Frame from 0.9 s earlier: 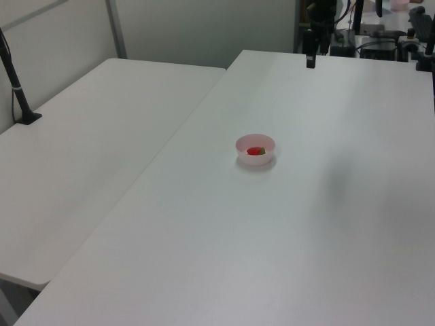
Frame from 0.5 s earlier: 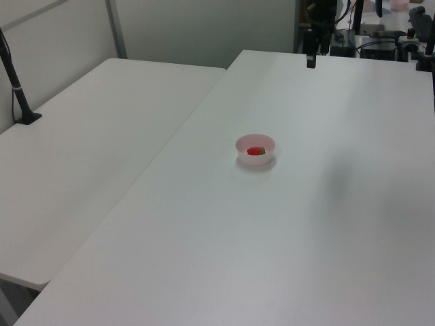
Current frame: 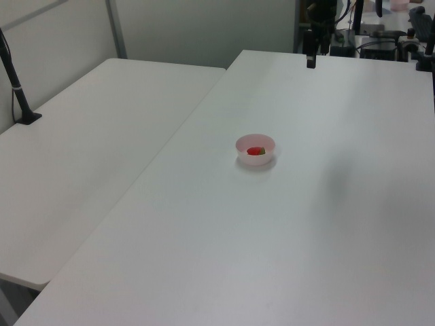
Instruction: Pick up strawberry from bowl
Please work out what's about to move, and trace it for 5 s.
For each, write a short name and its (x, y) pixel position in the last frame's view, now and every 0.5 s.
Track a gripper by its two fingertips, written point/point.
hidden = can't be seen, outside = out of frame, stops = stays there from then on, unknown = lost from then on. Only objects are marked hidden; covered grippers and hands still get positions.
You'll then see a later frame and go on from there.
red strawberry: (256, 151) (256, 151) (256, 151) (256, 151) (256, 151) (256, 151) (256, 151) (256, 151) (256, 152) (254, 149) (263, 129)
gripper: (324, 54)/(311, 67) (323, 53)/(310, 67) (312, 61)/(299, 74) (300, 70)/(286, 83) (280, 90)/(263, 103) (268, 120)/(252, 130) (266, 129)/(251, 138) (264, 142)/(248, 152) (264, 150)/(250, 158) (260, 148)/(250, 153) (269, 126)/(262, 133)

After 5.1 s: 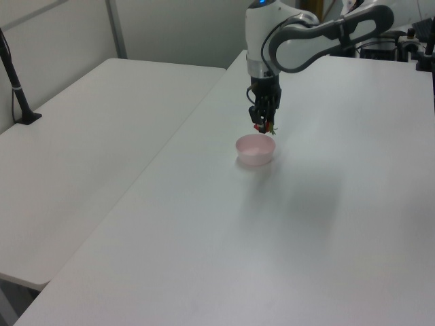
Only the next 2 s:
red strawberry: (264, 127) (277, 111) (277, 120) stops
gripper: (270, 125)/(263, 132) (282, 108)/(277, 115) (282, 117)/(278, 124) (283, 107)/(275, 120) (291, 72)/(281, 87)

